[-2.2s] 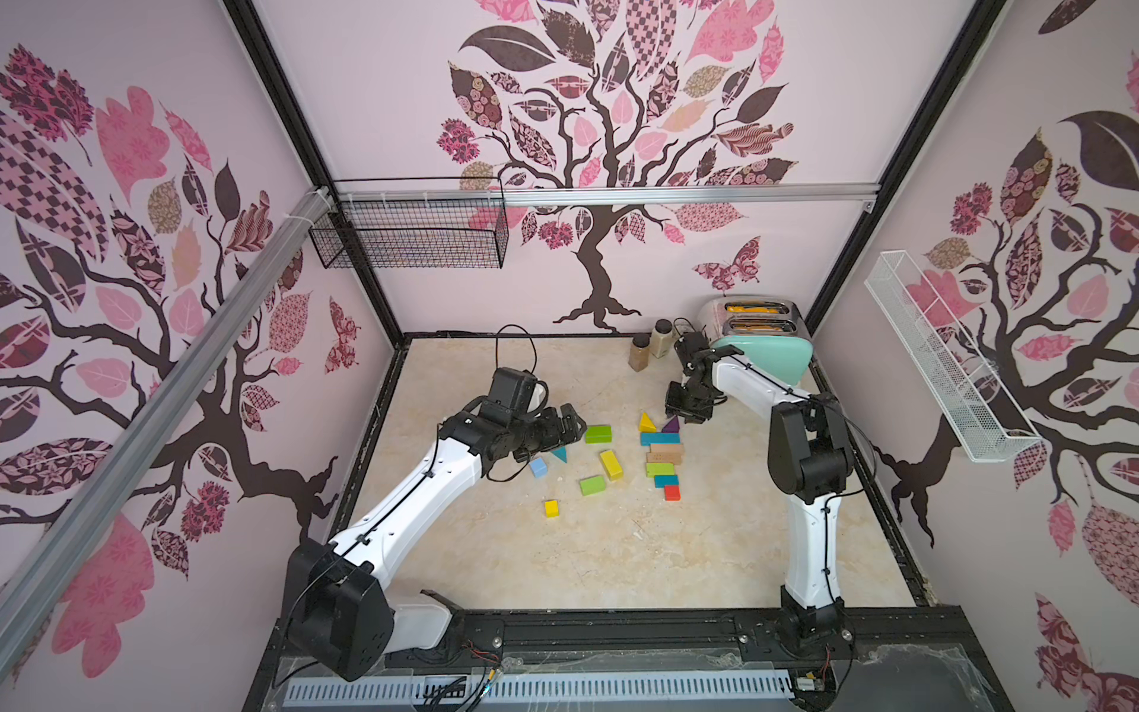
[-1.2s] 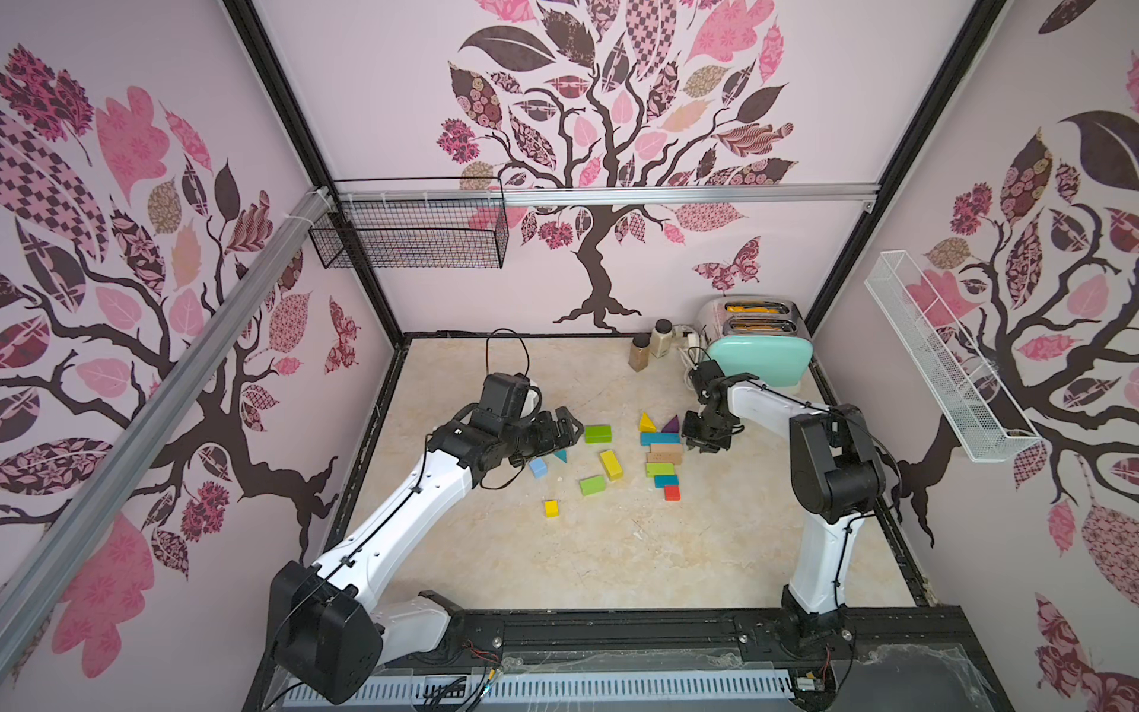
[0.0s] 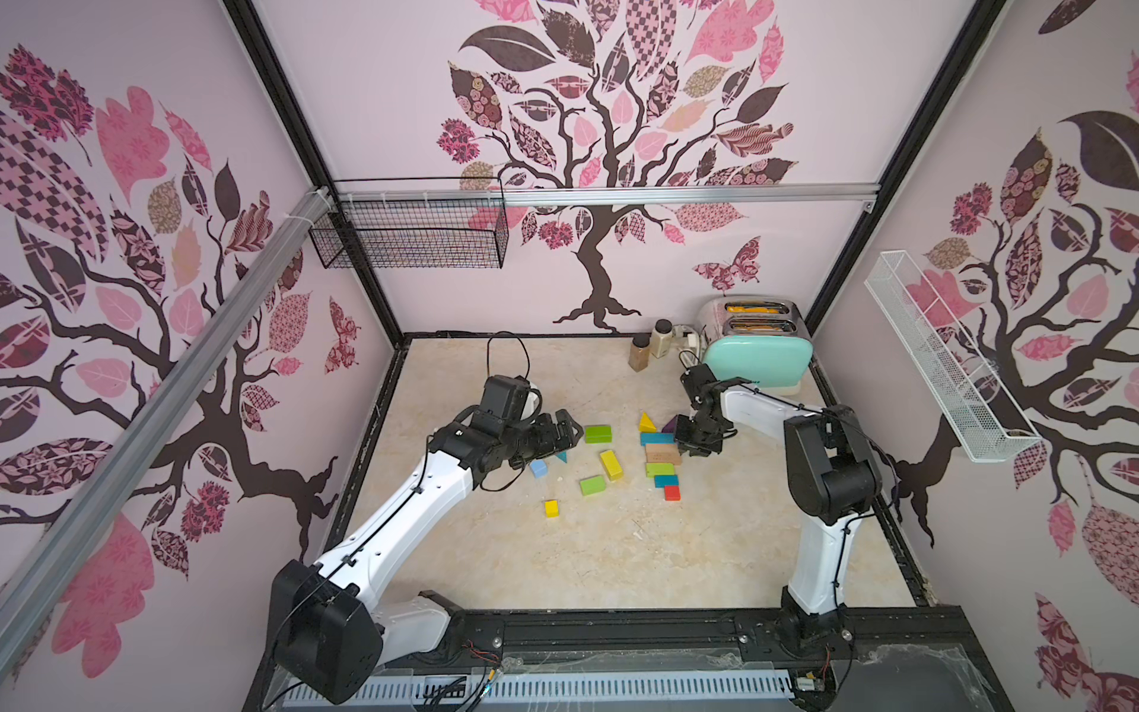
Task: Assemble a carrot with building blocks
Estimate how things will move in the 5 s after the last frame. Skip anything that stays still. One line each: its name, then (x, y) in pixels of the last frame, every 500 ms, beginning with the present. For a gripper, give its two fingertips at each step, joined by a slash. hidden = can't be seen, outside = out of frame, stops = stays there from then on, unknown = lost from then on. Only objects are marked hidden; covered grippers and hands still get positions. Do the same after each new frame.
robot's right gripper: (680, 451)/(690, 454) (683, 433)/(696, 436) (645, 471)/(646, 471) (642, 470)/(642, 470) (642, 465)/(643, 465) (646, 481)/(647, 481) (649, 481)/(649, 481) (672, 480)/(673, 479) (687, 496)/(689, 496) stops

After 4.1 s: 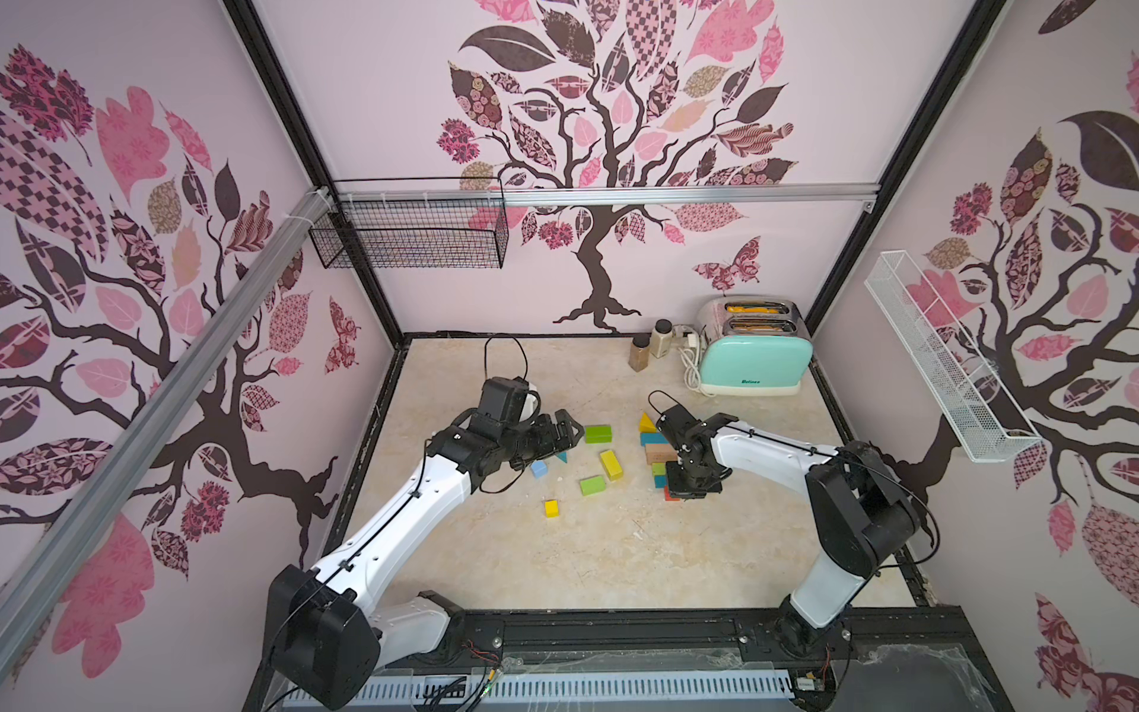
robot's right gripper: (685, 495)/(686, 495) (680, 495)/(682, 495) (683, 493)/(690, 493) (676, 507)/(693, 507) (675, 507)/(691, 507) (674, 504)/(690, 505) (672, 499)/(688, 500) (672, 496)/(688, 497) (668, 486)/(691, 486) (665, 412)/(686, 415) (670, 410)/(689, 413)

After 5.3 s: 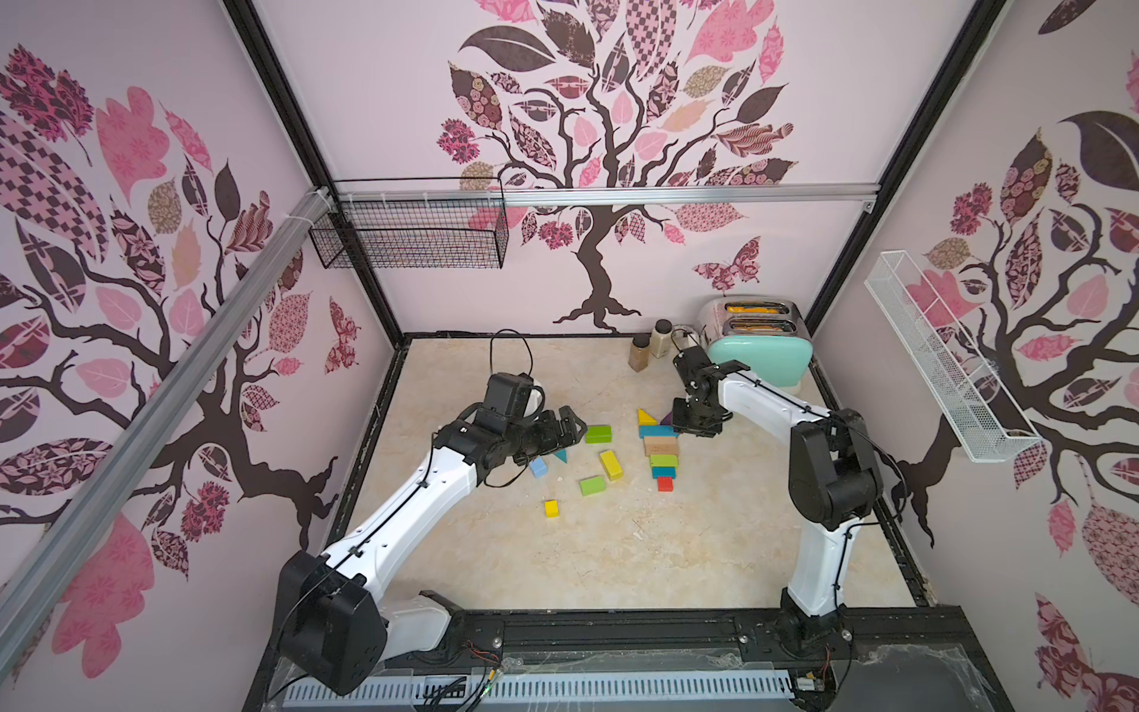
robot's right gripper: (679, 430)/(697, 432) (683, 445)/(698, 448) (682, 449)/(698, 452) (680, 452)/(695, 455) (681, 452)/(697, 455) (686, 440)/(704, 443) (680, 448)/(694, 451) (682, 463)/(695, 465) stops

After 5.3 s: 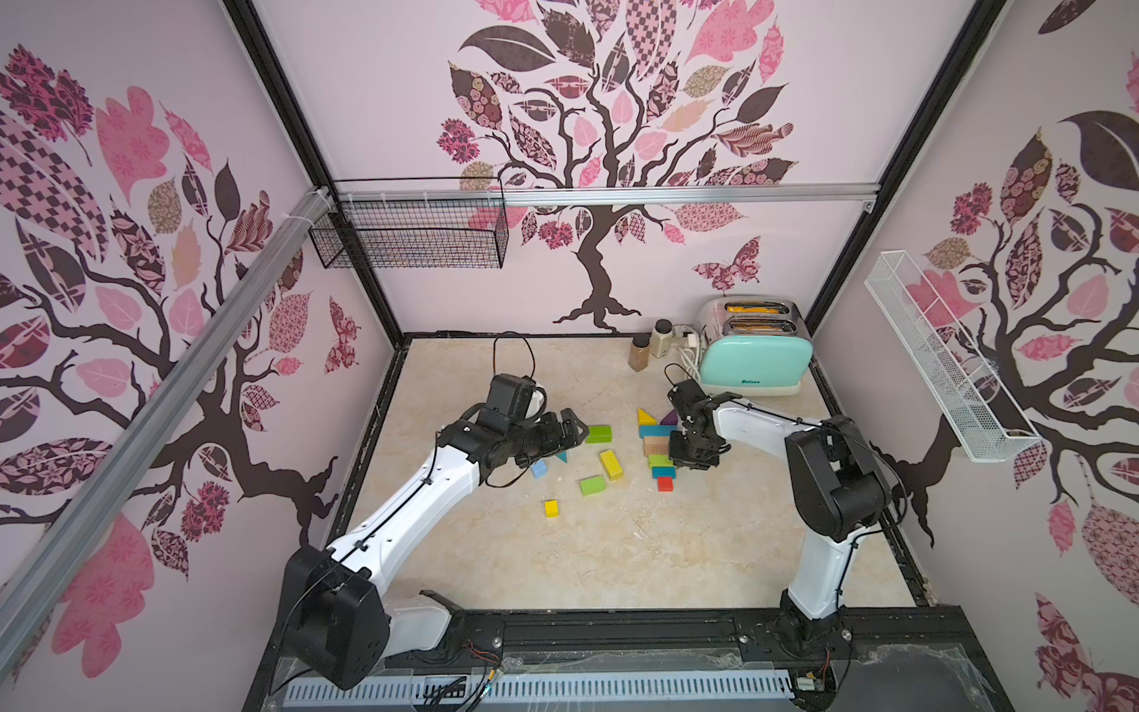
green rectangular block: (598, 433) (598, 433) (598, 433) hidden hidden hidden hidden hidden hidden (578, 450) (578, 450)
robot's left gripper: (551, 447)/(588, 431) (551, 447)/(588, 431) (543, 444)/(579, 426) (539, 434)/(577, 417) (563, 444)/(603, 438) (574, 430)/(613, 422) (576, 439)/(611, 432) (580, 438)/(605, 433) (563, 451)/(588, 448) (562, 451)/(597, 445) (559, 428)/(599, 420)
robot's right gripper: (677, 464)/(690, 466) (681, 463)/(694, 465) (678, 429)/(702, 433) (667, 425)/(705, 431) stops

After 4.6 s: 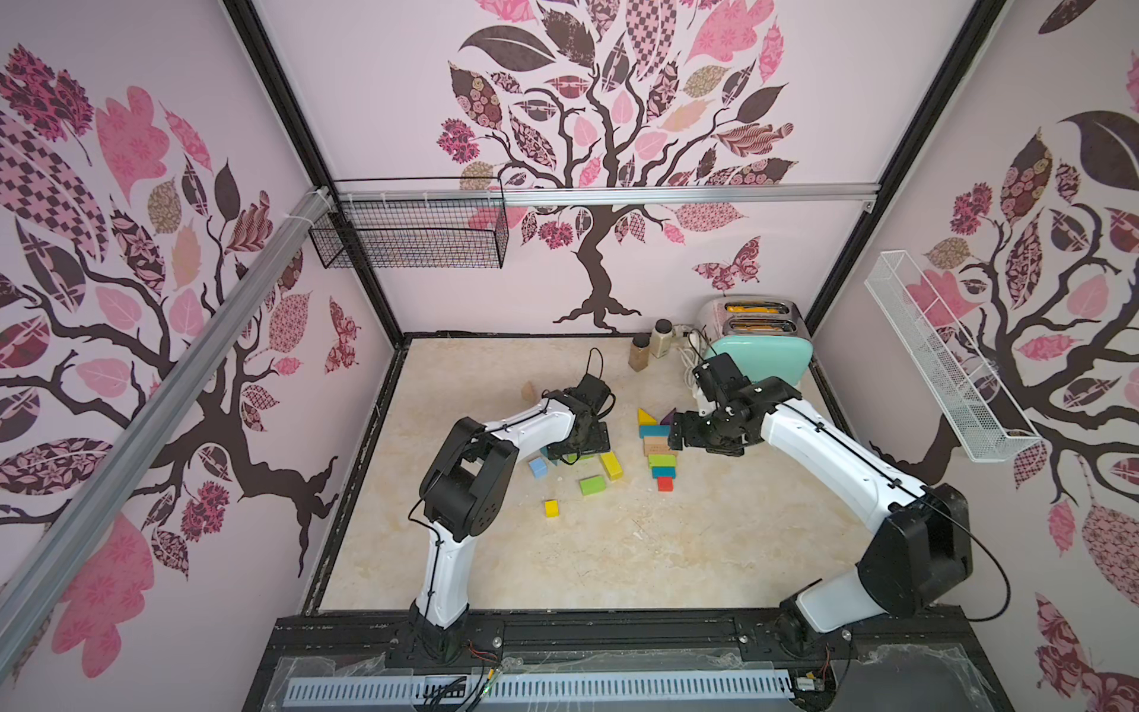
robot's left gripper: (561, 451)/(598, 445) (553, 422)/(593, 413) (506, 394)/(541, 382) (513, 392)/(539, 383) (515, 393)/(536, 386) (519, 396)/(533, 391) (521, 403)/(533, 399) (547, 415)/(560, 411) (561, 441)/(574, 436) (566, 431)/(579, 426) (564, 432)/(581, 425)

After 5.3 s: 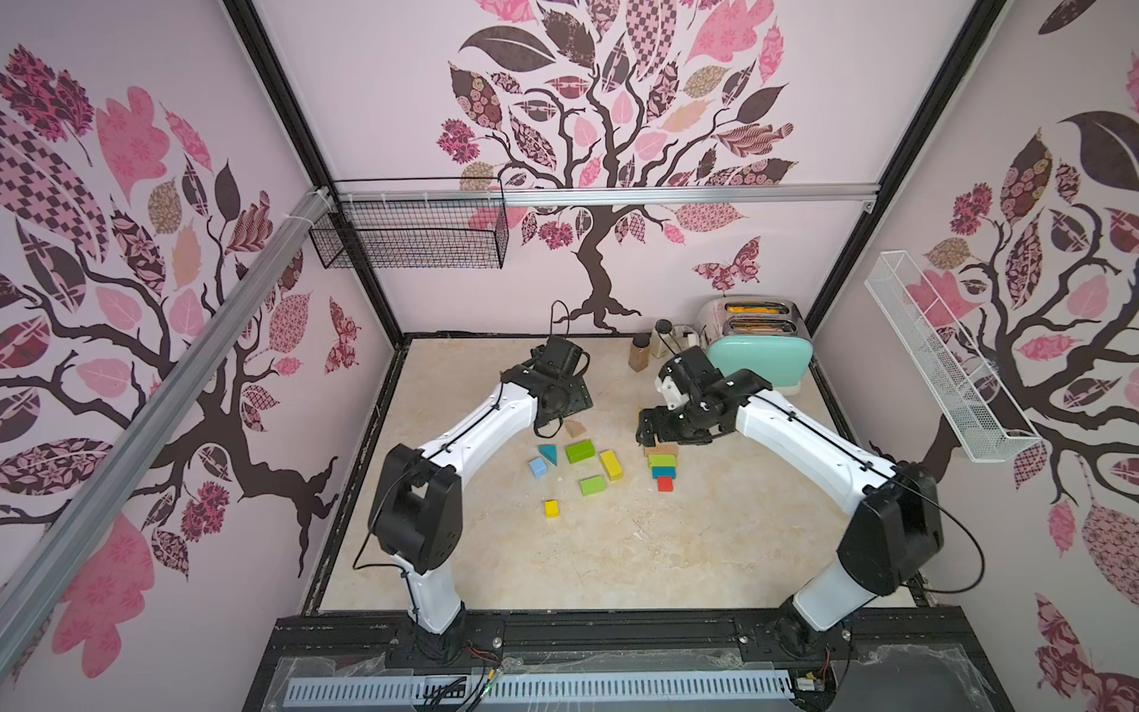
robot's left gripper: (549, 411)/(581, 398) (518, 443)/(552, 427) (508, 460)/(542, 443) (507, 463)/(540, 446) (506, 464)/(539, 447) (506, 465)/(540, 449) stops
robot's right gripper: (636, 439)/(675, 438) (584, 428)/(610, 422) (566, 428)/(590, 421) (564, 429)/(582, 422) (567, 419)/(573, 417) (571, 414)/(576, 413) (588, 404)/(591, 405) (589, 407)/(589, 408) (592, 409)/(594, 411) (594, 408)/(608, 416) (576, 400)/(599, 396)

